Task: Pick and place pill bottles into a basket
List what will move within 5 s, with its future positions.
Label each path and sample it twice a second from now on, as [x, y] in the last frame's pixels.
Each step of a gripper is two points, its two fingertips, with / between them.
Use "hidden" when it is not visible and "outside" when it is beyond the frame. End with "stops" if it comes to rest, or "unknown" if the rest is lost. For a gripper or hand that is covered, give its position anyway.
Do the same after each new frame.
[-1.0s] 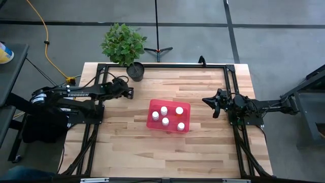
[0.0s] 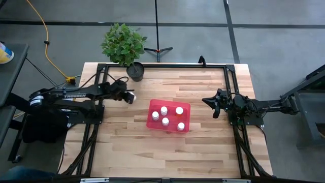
white pill bottle: [132, 97] [135, 97] [140, 93] [144, 93] [151, 95] [161, 99] [170, 105] [172, 115] [172, 118] stops
robot's left gripper: [128, 94]/[133, 96] [133, 95]/[137, 97] [137, 91]/[141, 94] [141, 89]/[144, 92] [146, 91]/[149, 95] [157, 95]/[159, 100] [167, 101]/[169, 107] [171, 110]/[172, 117] [172, 114]/[174, 120] [172, 115]/[173, 122] [171, 117]/[172, 123]

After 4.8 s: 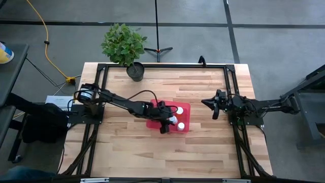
robot's left gripper: [172, 116]/[173, 122] [171, 117]/[172, 123] [171, 116]/[173, 124] [171, 116]/[173, 124] [173, 114]/[174, 123] [176, 106]/[177, 112] [163, 102]/[163, 102] [143, 96]/[143, 97] [124, 94]/[124, 94] [128, 102]/[128, 103] [128, 103]/[128, 104]

